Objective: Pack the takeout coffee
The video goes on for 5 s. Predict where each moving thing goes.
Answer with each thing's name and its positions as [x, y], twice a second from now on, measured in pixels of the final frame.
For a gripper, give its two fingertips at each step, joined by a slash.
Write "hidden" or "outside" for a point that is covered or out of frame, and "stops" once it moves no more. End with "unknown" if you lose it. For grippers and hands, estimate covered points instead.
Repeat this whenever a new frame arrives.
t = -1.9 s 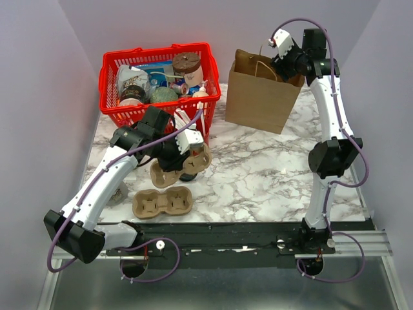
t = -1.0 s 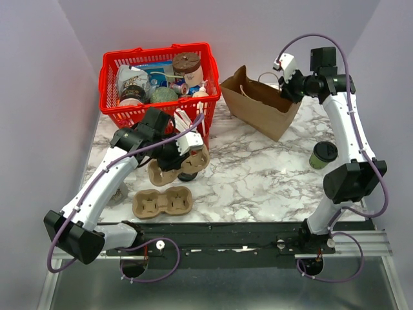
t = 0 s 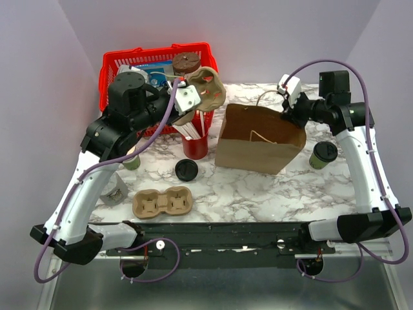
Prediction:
cardboard cup carrier: [197, 96] [232, 100] [260, 106] [258, 121] [259, 124] [258, 128] [257, 132] [256, 131] [256, 130] hidden hidden
robot's left gripper: [191, 95]/[195, 103] [237, 87]/[240, 97] [255, 106]/[257, 115] [253, 120]/[254, 128] [257, 120]/[257, 128] [251, 130]/[249, 137] [252, 126]/[251, 133] [248, 134]/[247, 141] [255, 123]/[254, 130] [247, 137]/[245, 144] [247, 131]/[246, 137]
robot's right gripper: [281, 116]/[281, 116] [281, 112]/[281, 112] [279, 114]/[279, 114] [279, 115]/[279, 115] [274, 115]/[274, 115] [276, 116]/[276, 116] [274, 114]/[274, 114] [274, 115]/[274, 115] [274, 115]/[274, 115] [274, 113]/[274, 113] [269, 116]/[269, 116]

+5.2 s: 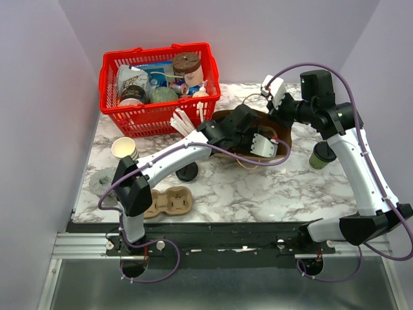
brown paper bag: [252, 135] [251, 139] [250, 144] [250, 146] [250, 148] [250, 149] [250, 145] [249, 143] [248, 142] [248, 147] [252, 146]
robot's left gripper: [246, 135]/[245, 141] [247, 134]/[245, 140] [248, 141]/[247, 147] [248, 149]/[247, 155] [248, 148]/[247, 154] [243, 153]/[241, 158] [244, 150]/[242, 156] [246, 140]/[244, 145] [245, 139]/[244, 145] [245, 153]/[243, 159] [246, 150]/[244, 156]
robot's right gripper: [268, 117]/[268, 117] [270, 118]/[270, 118] [270, 134]/[270, 134] [270, 140]/[270, 140] [269, 145]/[269, 145] [268, 146]/[268, 146] [269, 135]/[269, 135] [268, 127]/[268, 127] [266, 132]/[266, 132] [264, 139]/[267, 136] [266, 128]/[272, 124]

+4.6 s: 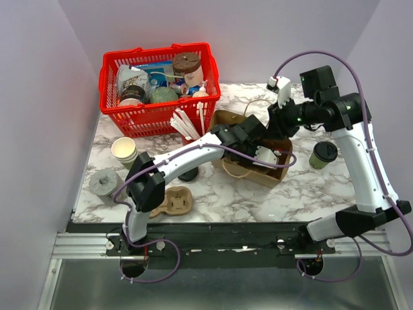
brown paper bag: [250, 148] [253, 145] [255, 143] [257, 143] [257, 143] [257, 144] [258, 140] [258, 142] [254, 142] [254, 137] [259, 128]
robot's left gripper: [245, 153]/[244, 158] [247, 148]/[245, 154] [251, 142]/[246, 157] [262, 131]/[258, 153] [271, 94]/[274, 123] [230, 104]/[234, 132] [221, 121]/[226, 146] [217, 128]/[222, 153] [210, 139]/[215, 162] [204, 124]/[213, 148] [200, 126]/[210, 149]
robot's right gripper: [264, 136]/[268, 132] [267, 127]/[272, 123] [269, 122]/[274, 118] [272, 114]/[278, 111] [274, 110]/[279, 106] [271, 118]/[276, 112] [274, 111]/[274, 111] [268, 125]/[268, 125] [262, 137]/[262, 137] [272, 111]/[273, 110] [280, 105]/[293, 90]

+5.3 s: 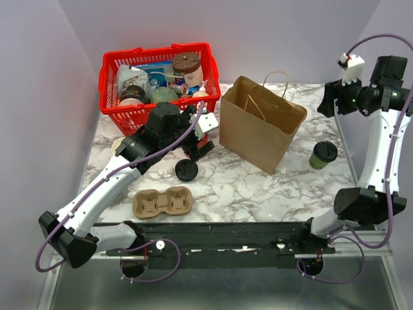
robot's left gripper: [201, 126]/[212, 148] [201, 131]/[212, 153] [202, 131]/[213, 153] [203, 132]/[214, 153] [204, 132]/[214, 154] [204, 133]/[214, 154] stops
robot's right gripper: [317, 109]/[334, 103] [318, 137]/[337, 133] [318, 142]/[338, 138] [316, 148]/[336, 145] [316, 150]/[336, 146] [321, 151]/[338, 142] [323, 154]/[329, 135] [331, 158]/[330, 139] [331, 158]/[329, 138] [329, 160]/[327, 141] [330, 157]/[328, 137]

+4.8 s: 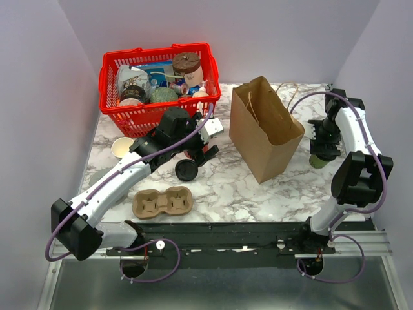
brown paper bag: [265, 129] [265, 129] [265, 129] [265, 129] [265, 129] [265, 129] [265, 129] [264, 130] [236, 141] [223, 151] [228, 158]
cardboard cup carrier: hidden hidden hidden hidden hidden hidden hidden hidden [220, 159] [221, 165] [224, 175]
green coffee cup with black lid: [323, 154] [323, 154] [323, 154] [322, 154] [322, 151] [317, 151] [319, 143] [318, 131] [315, 124] [313, 121] [312, 121]
robot's left gripper: [206, 135]/[216, 155] [206, 135]/[216, 155] [206, 135]/[216, 156] [206, 135]/[216, 156] [211, 124]/[222, 145] [222, 75]/[236, 94] [236, 62]/[249, 79] [235, 91]/[241, 95] [225, 98]/[225, 98] [218, 105]/[229, 109] [203, 94]/[219, 104]
robot's right gripper: [330, 157]/[328, 138] [330, 158]/[327, 139] [329, 158]/[327, 139] [329, 160]/[326, 142] [328, 156]/[330, 139] [321, 155]/[330, 139] [317, 151]/[332, 142] [318, 130]/[337, 124] [315, 127]/[333, 121] [313, 124]/[331, 119] [313, 124]/[331, 119]

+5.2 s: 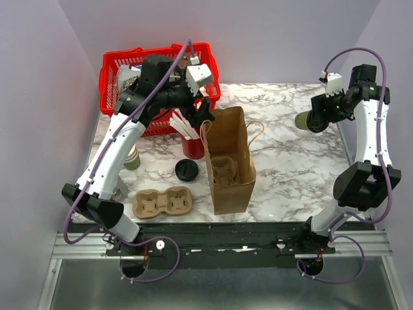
brown paper bag: [230, 161] [230, 161] [230, 161] [231, 161] [237, 155] [254, 143] [256, 135] [256, 134] [256, 134] [256, 134] [259, 138]
cardboard cup carrier: [225, 179] [225, 179] [225, 179] [226, 179] [235, 169] [263, 151] hidden hidden hidden hidden hidden
green coffee cup with black lid: [311, 121] [307, 122] [304, 125] [304, 125] [310, 107] [314, 102] [315, 102] [316, 98] [315, 82] [298, 90] [296, 113]
robot's left gripper: [204, 97]/[214, 117] [242, 92]/[236, 118] [250, 114]/[241, 126] [245, 121]/[245, 121] [248, 112]/[248, 112] [248, 105]/[248, 105] [245, 110]/[245, 110] [231, 84]/[240, 100] [241, 92]/[246, 106] [248, 106]/[248, 106] [255, 106]/[255, 106]
robot's right gripper: [311, 125]/[328, 119] [307, 126]/[323, 120] [306, 129]/[321, 123] [306, 129]/[321, 124] [312, 113]/[330, 107] [316, 108]/[335, 101] [316, 108]/[335, 102] [316, 108]/[335, 101] [321, 89]/[342, 80] [308, 107]/[323, 84] [306, 130]/[321, 106]

